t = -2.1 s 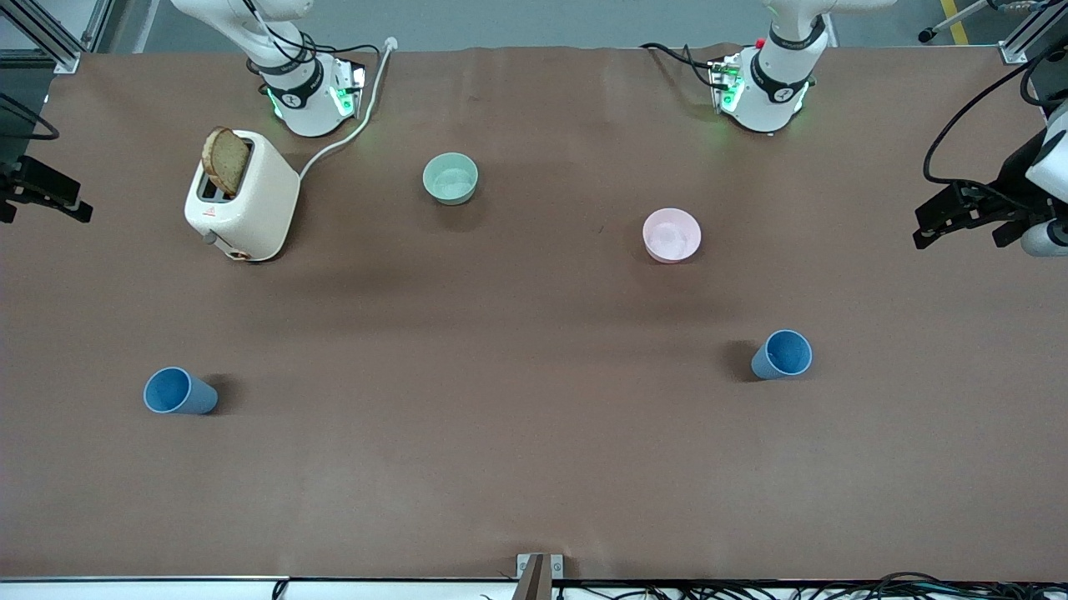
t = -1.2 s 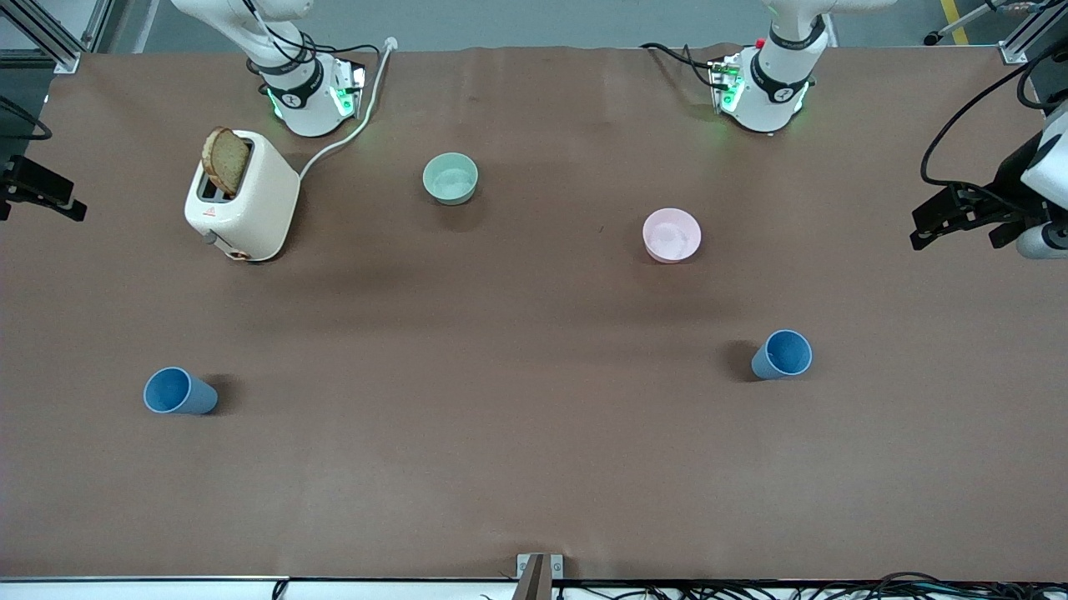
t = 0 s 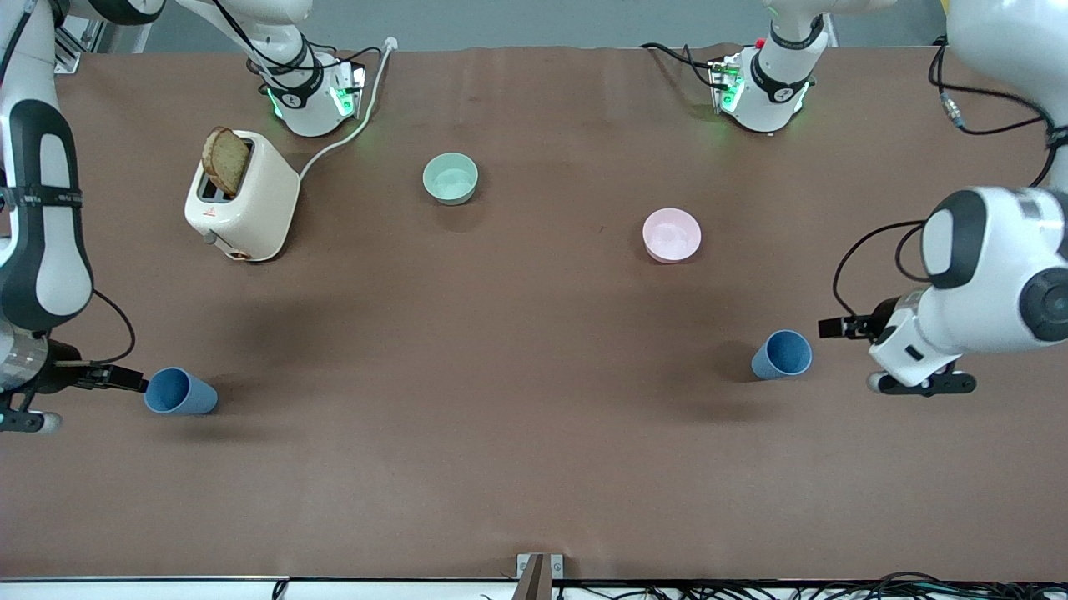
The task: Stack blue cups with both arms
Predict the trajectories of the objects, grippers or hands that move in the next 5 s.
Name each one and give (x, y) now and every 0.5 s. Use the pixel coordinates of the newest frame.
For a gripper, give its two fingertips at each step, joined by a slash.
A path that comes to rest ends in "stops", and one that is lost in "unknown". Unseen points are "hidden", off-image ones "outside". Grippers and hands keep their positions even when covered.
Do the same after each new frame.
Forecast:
blue cup: (179, 392) (179, 392) (181, 392) (153, 381) (121, 351) (101, 261) (110, 215) (108, 218) (115, 214) (173, 222) (318, 250)
blue cup: (783, 355) (783, 355) (783, 355) (786, 357) (769, 356) (688, 345) hidden hidden hidden (531, 293) (531, 293)
robot's left gripper: (826, 331)/(879, 329) (799, 351)/(847, 349) (796, 355)/(832, 353) (806, 355)/(816, 354) (806, 362)/(809, 362) (686, 344)/(689, 345) (578, 314)/(581, 316) (547, 299)/(549, 301) (536, 292)/(556, 313) (622, 312)/(675, 342) (777, 358)/(839, 362)
robot's right gripper: (91, 384)/(141, 387) (130, 388)/(171, 390) (157, 390)/(165, 390) (145, 395)/(147, 395) (96, 354)/(98, 354) (70, 255)/(73, 255) (81, 215)/(84, 215) (79, 215)/(82, 215) (85, 211)/(87, 211) (112, 215)/(115, 215) (272, 252)/(275, 252)

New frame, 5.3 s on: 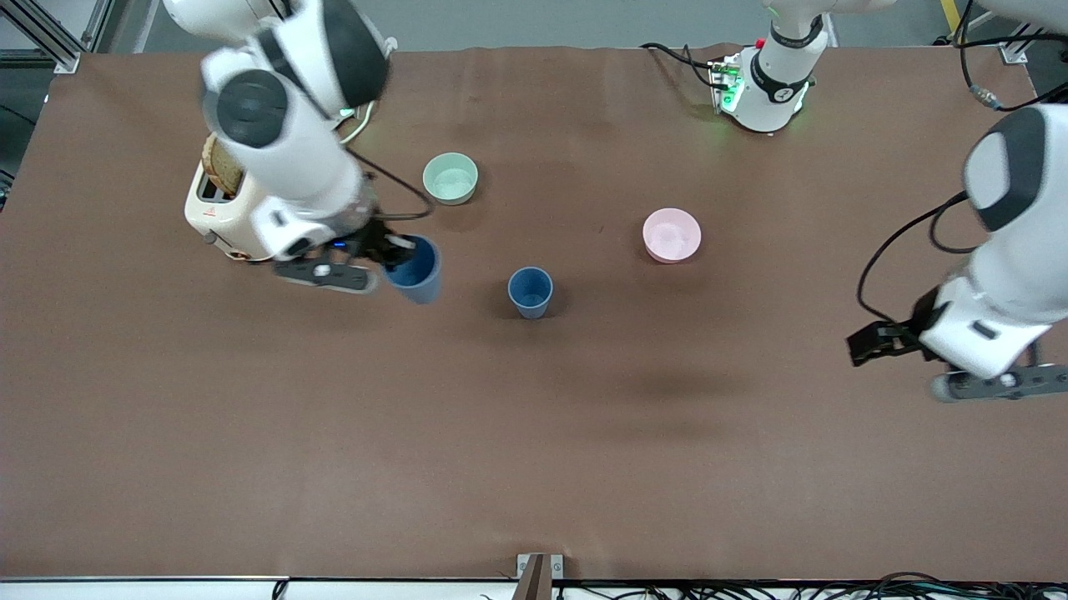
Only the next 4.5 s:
blue cup: (414, 268) (496, 269) (536, 270) (533, 279) (531, 288) stops
robot's left gripper: (857, 360)/(922, 354) (972, 310)/(1039, 300) (954, 267)/(1021, 259) (940, 258)/(1006, 251) (929, 259)/(996, 253) (922, 255)/(989, 250) (920, 254)/(988, 249) (914, 249)/(981, 245) (917, 239)/(987, 237) (917, 239)/(986, 236)
robot's right gripper: (387, 265)/(389, 265) (498, 262)/(500, 263) (517, 262)/(518, 262) (501, 264)/(520, 269) (379, 285)/(430, 301) (166, 286)/(219, 299) (67, 217)/(130, 224) (25, 184)/(96, 192) (39, 195)/(110, 198) (37, 198)/(108, 197)

